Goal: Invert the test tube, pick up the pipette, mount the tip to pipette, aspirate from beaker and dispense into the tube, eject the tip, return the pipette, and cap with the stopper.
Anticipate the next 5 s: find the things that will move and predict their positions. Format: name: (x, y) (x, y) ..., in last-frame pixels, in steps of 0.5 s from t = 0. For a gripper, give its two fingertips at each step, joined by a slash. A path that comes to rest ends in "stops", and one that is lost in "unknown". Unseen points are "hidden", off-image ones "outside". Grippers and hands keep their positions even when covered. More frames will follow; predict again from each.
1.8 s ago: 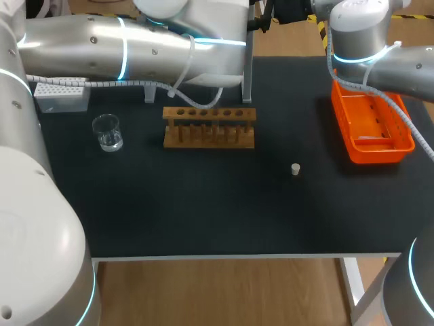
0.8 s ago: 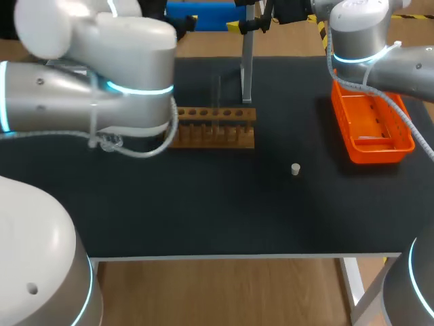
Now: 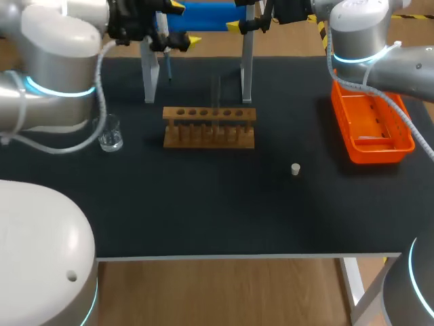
robot's left gripper: (185, 12)/(199, 39) (190, 34)/(194, 61) (202, 48)/(208, 74) (211, 60)/(218, 84) (216, 67)/(223, 90) (220, 72)/(226, 95) (220, 72)/(226, 95) (221, 73)/(227, 96) (223, 76)/(229, 100) (226, 81)/(230, 104) (226, 81)/(230, 105)

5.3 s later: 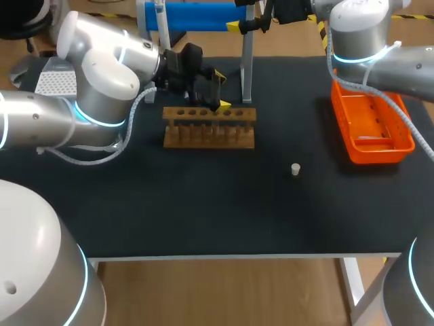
robot's right gripper: (225, 26)/(232, 5) (225, 26)/(232, 5) (225, 26)/(232, 5) (225, 26)/(232, 5) (233, 33)/(238, 11) (277, 66)/(282, 42) (320, 106)/(324, 81) (328, 109)/(332, 83) (329, 111)/(332, 85) (327, 142)/(335, 115) (322, 168)/(332, 141)

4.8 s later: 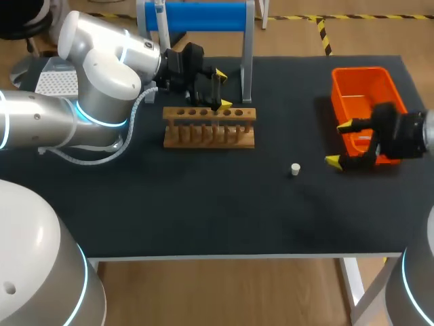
robot's right gripper: (325, 159)/(335, 132) (313, 174)/(325, 150) (302, 182)/(313, 159) (296, 180)/(306, 161) (295, 177)/(303, 162) (292, 176)/(300, 162) (290, 177)/(298, 163) (290, 174)/(296, 163) (289, 173)/(295, 163) (290, 174)/(294, 165) (291, 172)/(294, 168)

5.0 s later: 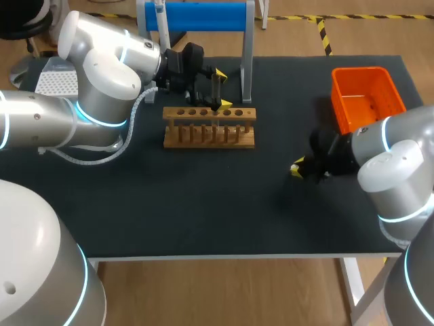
small white stopper: (295, 170) (293, 156) (294, 125) (294, 103) (281, 93) (269, 82) (253, 71) (237, 66) (227, 67) (220, 68) (217, 70)
robot's right gripper: (291, 172)/(294, 168) (290, 163)/(292, 159) (285, 115)/(287, 110) (298, 107)/(300, 103) (296, 107)/(298, 102) (272, 89)/(273, 85) (249, 70)/(250, 66) (234, 68)/(234, 64) (223, 68)/(224, 64) (217, 69)/(218, 65) (213, 74)/(213, 69)

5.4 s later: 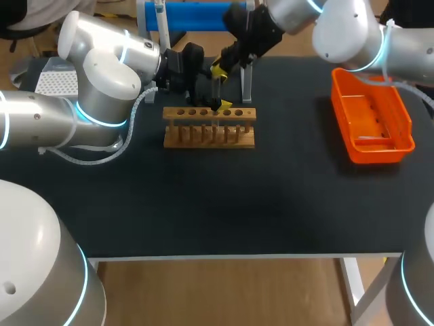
robot's right gripper: (212, 73)/(212, 69) (212, 78)/(213, 74) (216, 84)/(219, 71) (232, 83)/(233, 62) (229, 77)/(228, 70) (218, 68)/(218, 68) (209, 68)/(209, 68) (210, 70)/(210, 70) (214, 63)/(213, 56) (241, 75)/(240, 53) (270, 83)/(272, 60)

